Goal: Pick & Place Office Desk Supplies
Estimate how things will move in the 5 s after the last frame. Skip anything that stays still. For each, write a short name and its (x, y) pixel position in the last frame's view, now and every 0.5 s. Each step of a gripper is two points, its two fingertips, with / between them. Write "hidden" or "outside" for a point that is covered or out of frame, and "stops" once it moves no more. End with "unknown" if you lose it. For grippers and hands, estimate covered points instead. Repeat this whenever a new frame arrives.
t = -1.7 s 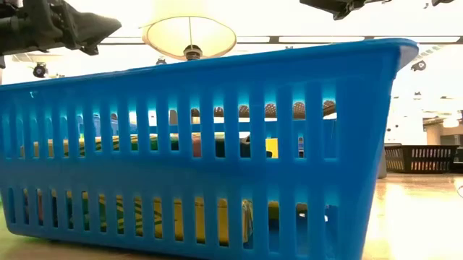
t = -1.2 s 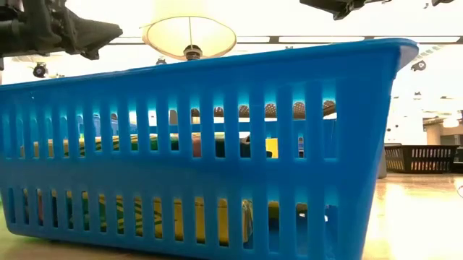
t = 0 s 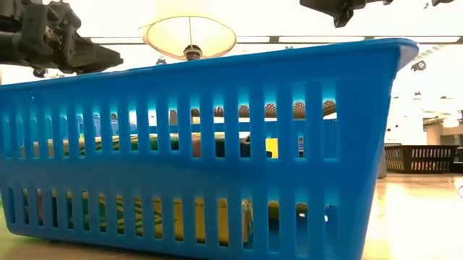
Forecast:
orange coiled cord: hidden hidden hidden hidden hidden hidden hidden hidden (405, 109) (318, 48) (246, 14)
left gripper: (123, 61)/(119, 57) (92, 112)/(87, 109) (90, 119)/(85, 115) stops
right gripper: (300, 2)/(302, 4) (328, 21)/(330, 37) (380, 61)/(373, 73) (434, 97)/(411, 104) (462, 132)/(434, 133) (462, 169)/(440, 164) (462, 184)/(449, 181) (456, 179)/(451, 177) (409, 104)/(405, 103) (320, 45)/(321, 47) (246, 10)/(249, 14)

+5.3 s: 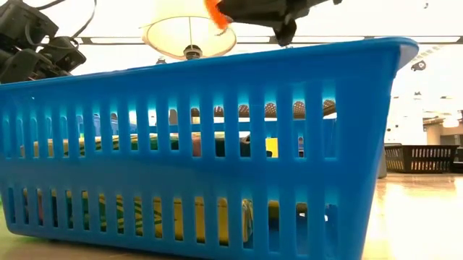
orange coiled cord: (216, 12) (146, 45) (61, 62) (36, 81) hidden hidden hidden hidden hidden hidden hidden
right gripper: (216, 6)/(218, 10) (149, 44)/(152, 48) (78, 64)/(81, 67) (58, 85)/(61, 87) (76, 120)/(80, 121) (66, 101)/(89, 107) (56, 82)/(99, 93) (166, 22)/(190, 37) outside outside outside

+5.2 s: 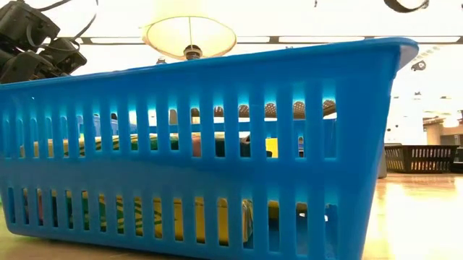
blue coiled cord: hidden hidden hidden hidden hidden (432, 63) hidden hidden hidden (57, 43) hidden
right gripper: outside outside outside outside outside (446, 57)/(443, 56) outside outside outside (70, 53)/(73, 56) (66, 86)/(69, 89)

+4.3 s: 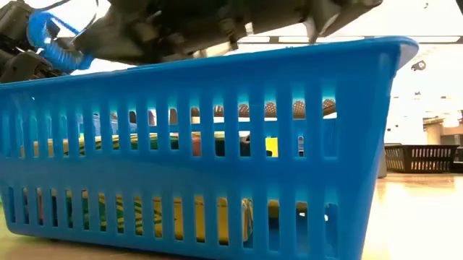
right gripper: (72, 42)/(74, 45) (67, 75)/(70, 78) (63, 108)/(66, 111) (54, 117)/(80, 121) (65, 99)/(109, 105) (162, 59)/(193, 67) (310, 26)/(313, 31) (446, 28)/(423, 26) outside outside outside

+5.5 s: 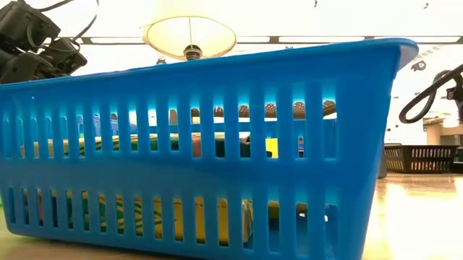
orange coiled cord: hidden hidden hidden hidden (326, 8) (252, 1) (177, 14) hidden hidden hidden hidden
right gripper: outside outside outside outside outside outside (176, 0)/(179, 1) (87, 60)/(91, 62) (55, 101)/(58, 103) (59, 119)/(63, 121) (60, 123)/(67, 126)

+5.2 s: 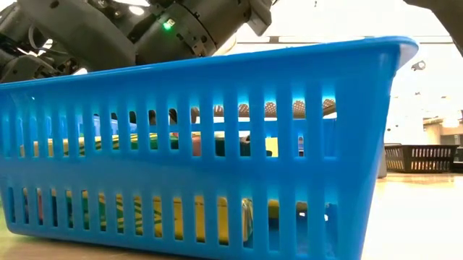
right gripper: (59, 123)/(68, 126) (47, 111)/(81, 118) (45, 82)/(82, 92) (32, 31)/(61, 44) outside outside outside outside outside (291, 26)/(294, 32) (309, 33)/(312, 38)

